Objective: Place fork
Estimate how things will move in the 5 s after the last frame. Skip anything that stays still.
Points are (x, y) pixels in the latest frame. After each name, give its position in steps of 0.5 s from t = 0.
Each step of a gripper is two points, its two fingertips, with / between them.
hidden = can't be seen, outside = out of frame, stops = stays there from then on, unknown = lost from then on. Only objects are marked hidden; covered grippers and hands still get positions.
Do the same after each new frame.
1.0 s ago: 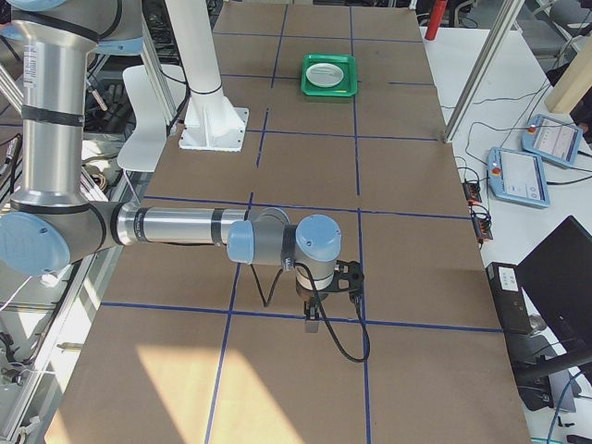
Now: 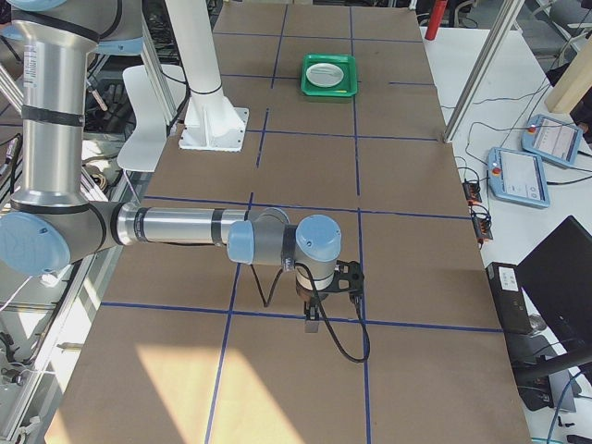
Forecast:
pale plastic fork: (323, 72) (323, 72) (323, 72) (323, 72) (323, 72) (323, 72) (323, 72) (324, 68) (325, 62) (328, 57) (330, 53)
right gripper: outside outside (331, 47)/(331, 43) (330, 62)/(330, 58) (327, 71)/(327, 67) (323, 75)/(323, 70) (323, 74)/(323, 71) (324, 69)/(324, 67) (325, 63)/(325, 61) (328, 58)/(328, 56) (330, 54)/(330, 52)

